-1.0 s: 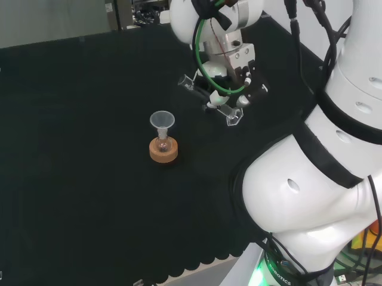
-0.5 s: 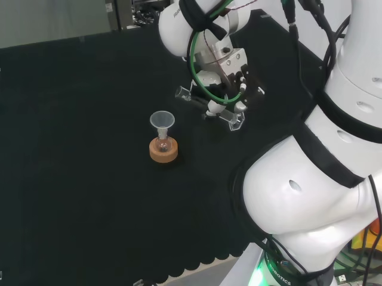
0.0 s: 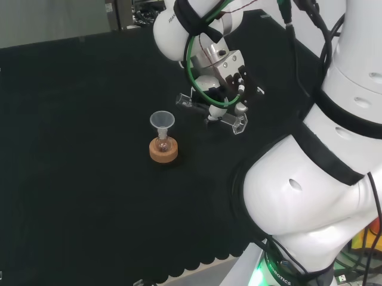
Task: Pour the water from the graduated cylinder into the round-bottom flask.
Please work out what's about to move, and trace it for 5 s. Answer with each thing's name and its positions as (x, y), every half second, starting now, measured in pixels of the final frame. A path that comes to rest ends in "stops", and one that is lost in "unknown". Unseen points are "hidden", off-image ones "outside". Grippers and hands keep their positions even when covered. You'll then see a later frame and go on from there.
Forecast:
clear graduated cylinder: (210, 111) (206, 112) (208, 112) (209, 112) (204, 112) (203, 111) (204, 110) (206, 110) (207, 109) (201, 109) (198, 108)
robot's hand: (208, 118) (203, 118) (211, 117) (210, 117) (206, 116) (207, 114) (201, 118) (209, 115) (207, 115) (199, 116) (200, 114)

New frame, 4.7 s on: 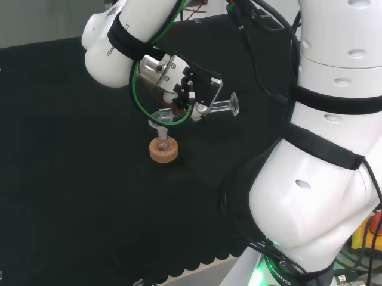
clear graduated cylinder: (198, 109) (198, 108) (199, 107) (198, 107) (200, 105) (199, 104) (199, 103) (201, 102) (202, 98) (204, 92) (206, 87)
robot's hand: (201, 113) (202, 110) (201, 110) (201, 111) (202, 110) (199, 111) (199, 111) (203, 107) (205, 102) (201, 99) (202, 90)

